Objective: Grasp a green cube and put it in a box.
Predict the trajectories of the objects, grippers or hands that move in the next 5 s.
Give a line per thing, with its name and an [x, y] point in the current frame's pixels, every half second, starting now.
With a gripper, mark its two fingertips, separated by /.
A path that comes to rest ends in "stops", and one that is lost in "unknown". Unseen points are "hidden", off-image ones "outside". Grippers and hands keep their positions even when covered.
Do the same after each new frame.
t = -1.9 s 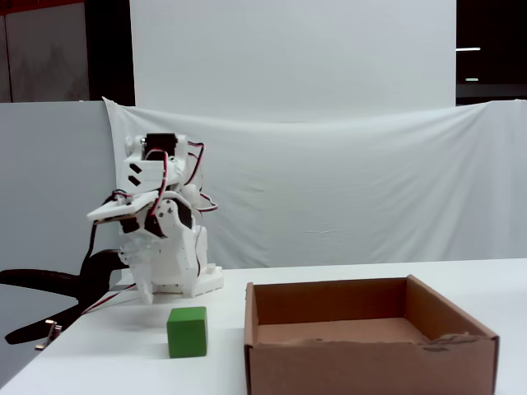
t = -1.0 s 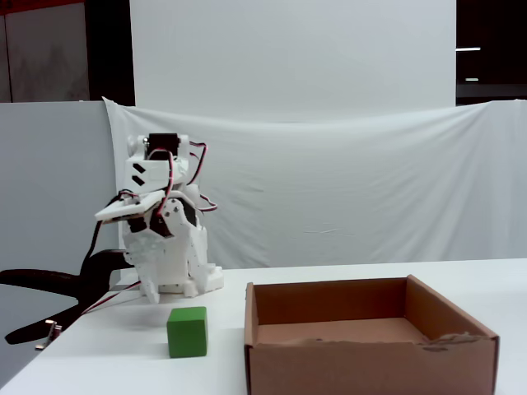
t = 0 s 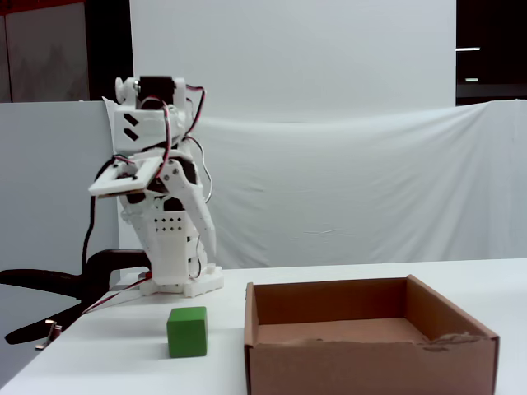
white robot gripper: [157, 271]/[212, 260] [149, 272]/[211, 264] [146, 292]/[209, 284] [150, 309]/[217, 300] [155, 319]/[219, 311] [160, 328]/[221, 321] [160, 330]/[217, 326] [162, 330]/[212, 328] [161, 330]/[207, 329] [161, 319]/[207, 317] [158, 319]/[210, 317]

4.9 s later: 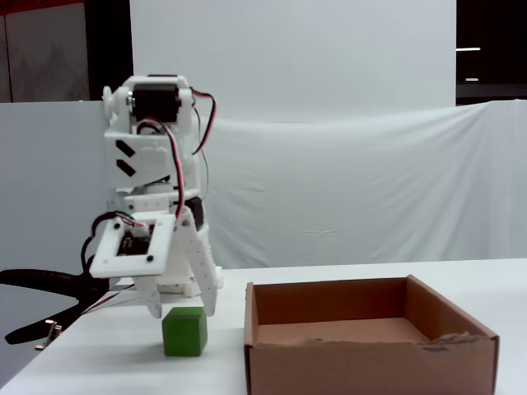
green cube: [184, 332] [184, 332] [179, 332] [220, 303] [261, 274] [300, 272] [325, 309] [329, 331] stops
white robot gripper: [157, 317]/[210, 314] [160, 328]/[209, 328] [157, 327]/[202, 328] [197, 299]/[243, 297] [236, 272]/[284, 266] [274, 271]/[324, 262] [299, 310]/[348, 298] [304, 336]/[353, 322] [300, 335]/[353, 321] [281, 313]/[344, 299] [227, 271]/[289, 256]

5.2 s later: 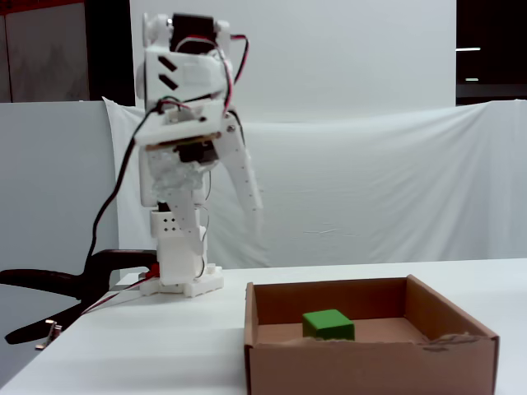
white robot gripper: [198, 254]/[257, 239] [167, 267]/[197, 263] [162, 287]/[190, 286] [159, 296]/[187, 294] [156, 302]/[184, 299] [155, 305]/[185, 300] [155, 303]/[190, 298] stops

